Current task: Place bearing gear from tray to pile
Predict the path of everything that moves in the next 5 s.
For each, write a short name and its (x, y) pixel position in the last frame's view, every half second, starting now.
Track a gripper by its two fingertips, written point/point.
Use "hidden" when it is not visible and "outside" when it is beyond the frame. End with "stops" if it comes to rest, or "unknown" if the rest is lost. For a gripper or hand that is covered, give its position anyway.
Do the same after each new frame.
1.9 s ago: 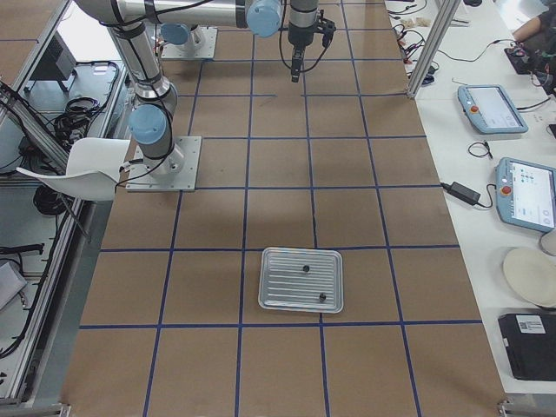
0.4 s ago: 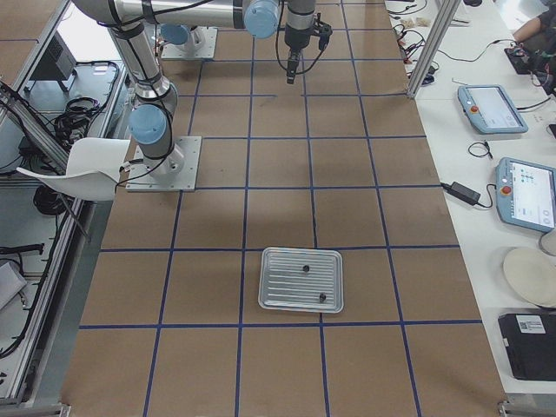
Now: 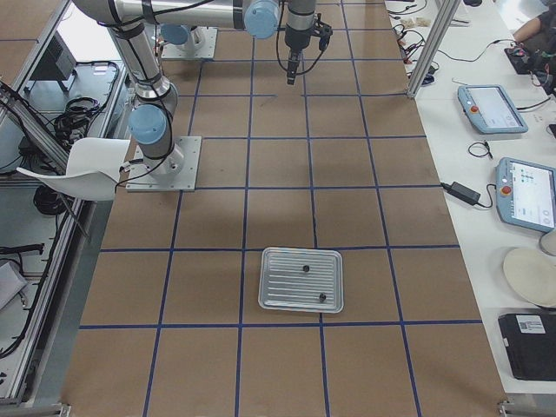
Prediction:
robot's right gripper: (294, 66)/(290, 83) (295, 68)/(291, 85) (303, 91)/(296, 110) (305, 131)/(299, 153) (305, 170)/(303, 194) (313, 215)/(315, 240) (309, 243)/(312, 269) (307, 253)/(309, 276) (308, 258)/(309, 279) (308, 263)/(308, 275) (306, 267)/(306, 274)

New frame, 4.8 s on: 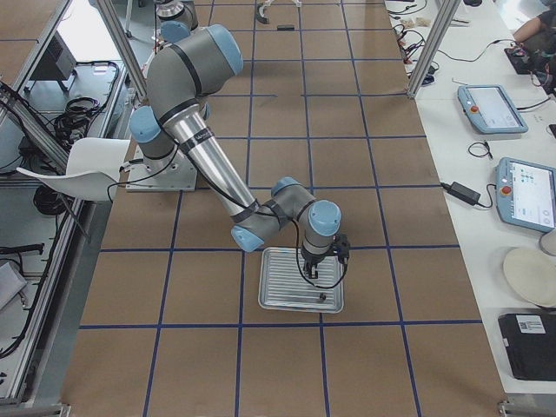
small black bearing gear: (306, 268) (307, 259) (308, 245) (314, 171) (317, 108) (302, 89) (292, 81) (288, 82) stops
robot's left gripper: outside outside outside outside outside outside outside outside outside/(289, 4) (286, 33)/(289, 44) (287, 60)/(290, 72)
robot's right gripper: (307, 265)/(308, 274) (305, 265)/(306, 272) (312, 219)/(312, 225) (326, 152)/(325, 157) (317, 98)/(315, 102) (303, 80)/(301, 83) (291, 77)/(290, 80) (290, 75)/(288, 81) (318, 85)/(312, 99) (333, 127)/(330, 145) (328, 170)/(332, 192)

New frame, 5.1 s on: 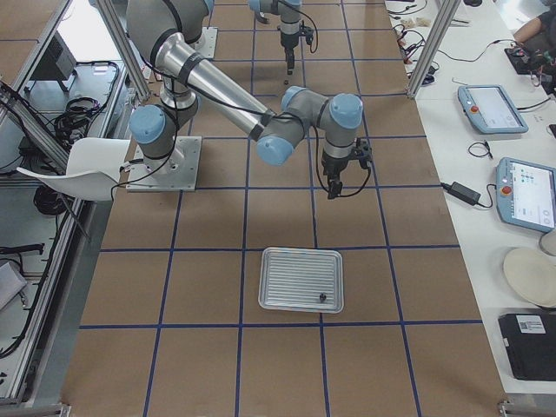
small black bearing gear: (286, 83) (286, 83) (286, 83) (286, 83) (290, 57) (291, 37) (290, 29) (289, 21) stops
small black bearing gear: (322, 297) (322, 297) (322, 297) (322, 297) (322, 297) (322, 297) (322, 297) (322, 297) (324, 271) (326, 243) (323, 207)
robot's left gripper: (287, 62)/(289, 74) (285, 73)/(287, 86) (285, 79)/(285, 87) (289, 76)/(290, 79) (292, 48)/(292, 51) (291, 24)/(291, 27) (289, 14)/(288, 16) (288, 17)/(287, 20) (289, 7)/(288, 16) outside/(293, 5) outside
robot's right gripper: (327, 175)/(331, 197) (321, 226)/(330, 250) (325, 262)/(335, 285) (325, 277)/(334, 300) (319, 283)/(326, 302) (316, 287)/(321, 302) (316, 287)/(322, 302) (317, 290)/(321, 300) (317, 288)/(320, 295) (319, 256)/(321, 263) (327, 193)/(328, 199)

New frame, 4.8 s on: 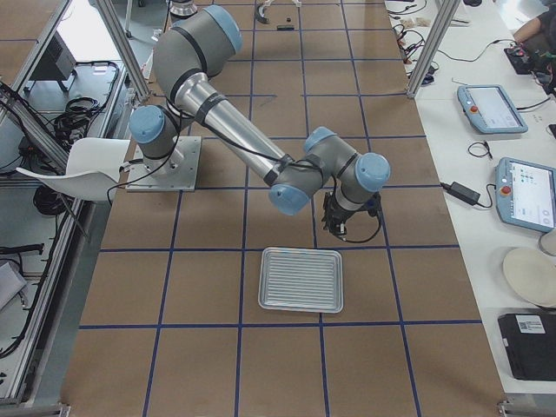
small black bearing gear: (328, 227) (316, 181) (305, 135) (294, 89) (290, 88) (287, 87) stops
robot's left gripper: outside outside outside outside outside outside outside (296, 11)/(298, 23) (289, 56)/(291, 69) (283, 74)/(285, 87) (281, 79)/(283, 92)
robot's right gripper: (325, 222)/(326, 229) (323, 156)/(324, 161) (315, 110)/(314, 114) (298, 89)/(296, 93) (285, 79)/(283, 83) (292, 78)/(288, 88) (311, 79)/(307, 95) (310, 74)/(307, 92) (305, 68)/(303, 86) (302, 72)/(300, 88) (299, 71)/(297, 87)

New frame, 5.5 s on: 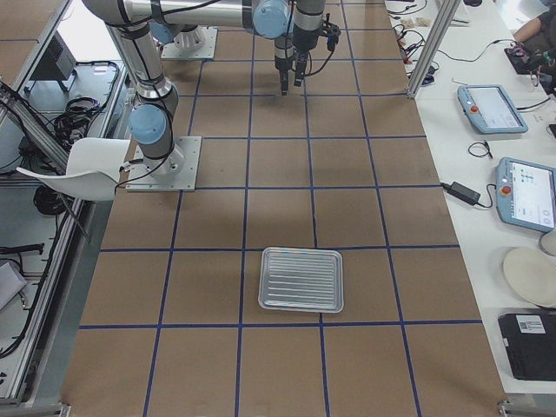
robot's left gripper: (284, 83)/(285, 94) (286, 87)/(286, 93) (291, 80)/(291, 84) (304, 48)/(304, 52) (295, 20)/(295, 23) (290, 12)/(290, 14) (290, 12)/(290, 15) outside/(293, 7) outside stops

